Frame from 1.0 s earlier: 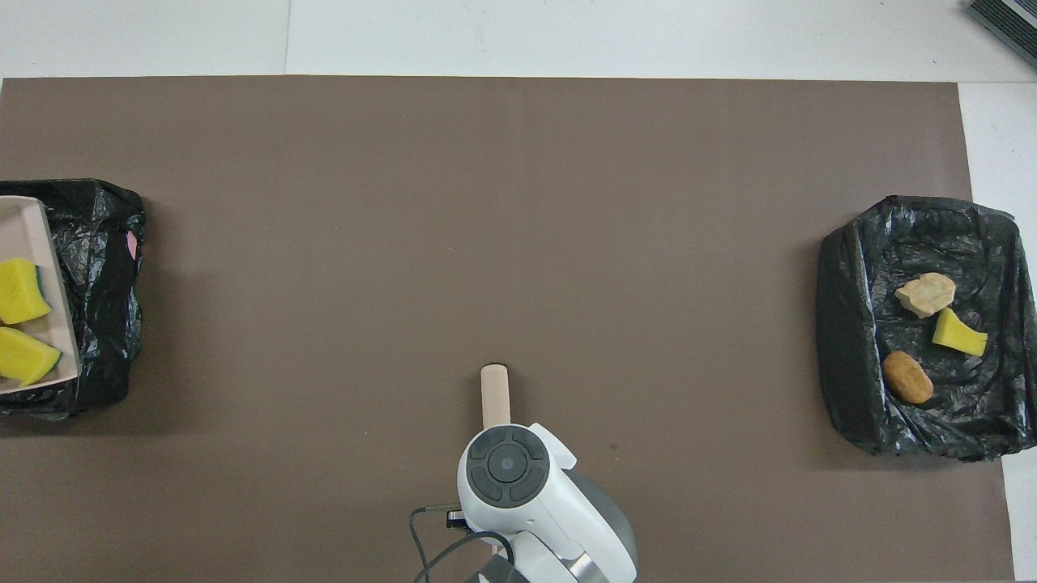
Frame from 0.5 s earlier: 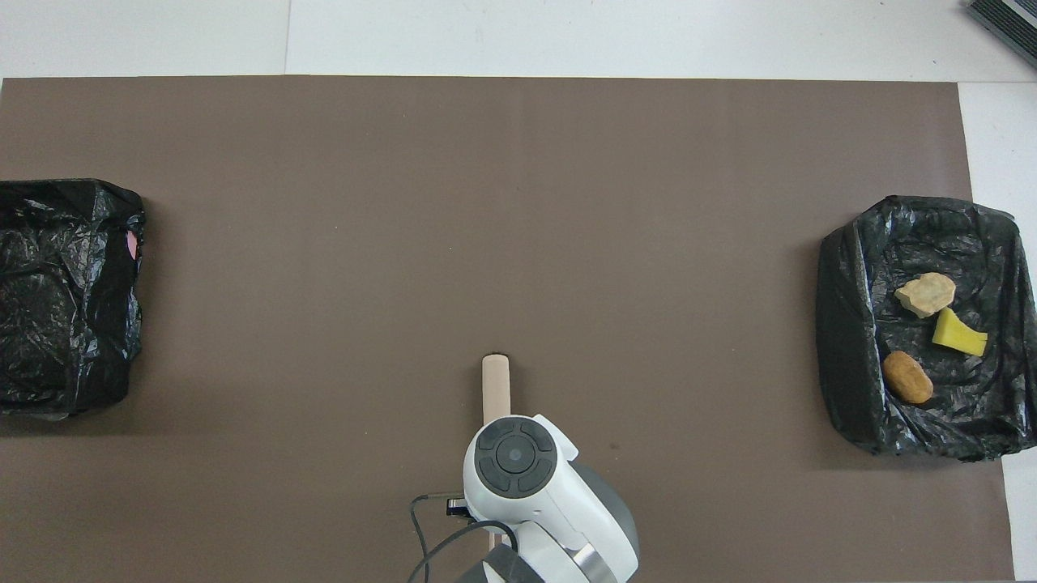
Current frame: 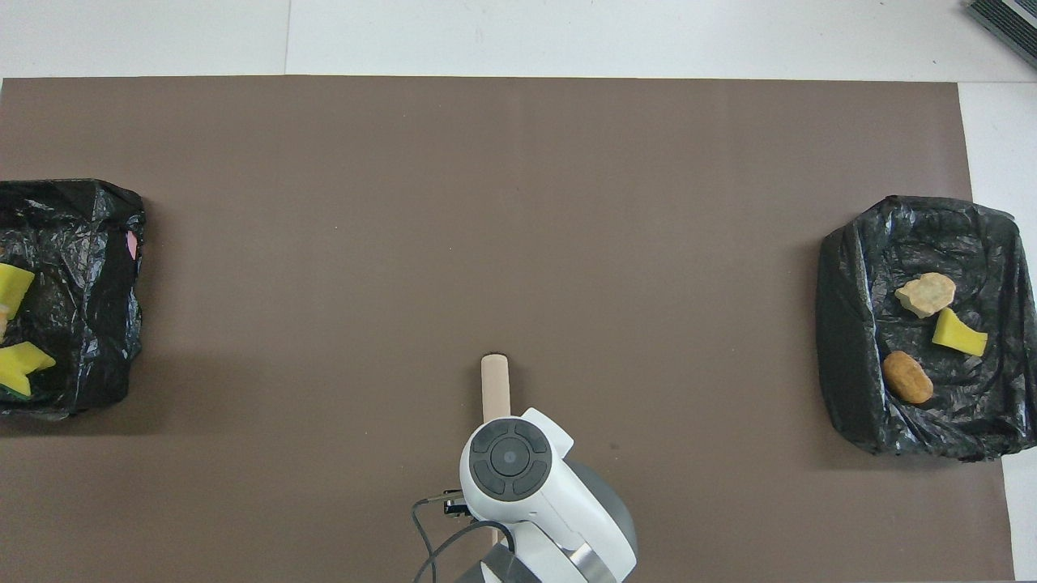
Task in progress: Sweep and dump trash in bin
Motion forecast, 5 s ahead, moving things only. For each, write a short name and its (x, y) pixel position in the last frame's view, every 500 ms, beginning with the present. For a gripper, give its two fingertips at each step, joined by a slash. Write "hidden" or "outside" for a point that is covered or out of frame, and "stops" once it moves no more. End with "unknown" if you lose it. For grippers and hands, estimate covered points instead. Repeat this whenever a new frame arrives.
beige dustpan: hidden hidden hidden (200, 218) (367, 192) (445, 161) (475, 162) (493, 181) (501, 193) stops
yellow and green sponge piece: (19, 368) (33, 390) stops
large tan chunk: (0, 322) (36, 352) (37, 355) (37, 355) (37, 355) (37, 355) (37, 355) (37, 355) (37, 355) (37, 355) hidden
robot's left gripper: outside outside outside (113, 278)/(95, 259) (353, 256)/(330, 248) (440, 218)/(418, 217) (486, 227)/(465, 226) (495, 237)/(476, 236) (506, 245)/(477, 243) (472, 223)/(406, 223) (232, 243)/(144, 240)
robot's right gripper: (526, 502)/(479, 507) (543, 438)/(479, 443) (624, 365)/(557, 365) (676, 332)/(604, 329) (801, 299)/(723, 295) (926, 283)/(839, 278) outside/(942, 294) (1032, 303)/(937, 299) (1029, 302)/(934, 299) (1013, 302)/(918, 302) (901, 243)/(813, 239)

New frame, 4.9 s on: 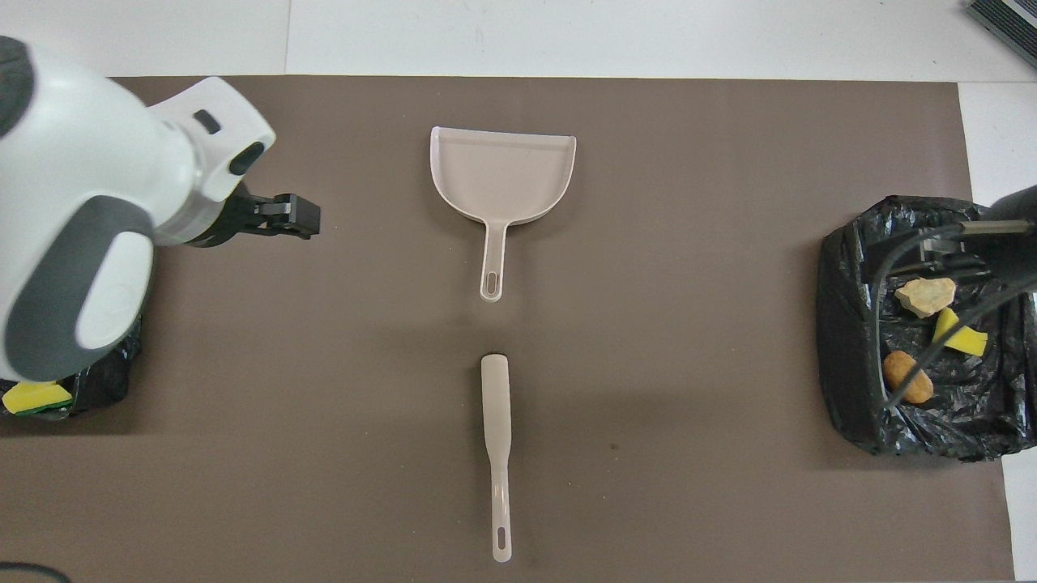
robot's left gripper: (305, 227)/(225, 228) (92, 292)/outside (50, 274)/outside (44, 281)/outside stops
robot's right gripper: (961, 274)/(870, 272) (696, 208)/(626, 196) (530, 244)/(466, 234) (516, 254)/(457, 247) (504, 261)/(477, 258) (506, 257)/(486, 255) (514, 253)/(493, 251) (514, 256)/(493, 254) (509, 265)/(489, 264) (508, 273)/(486, 272) (561, 227)/(497, 219)

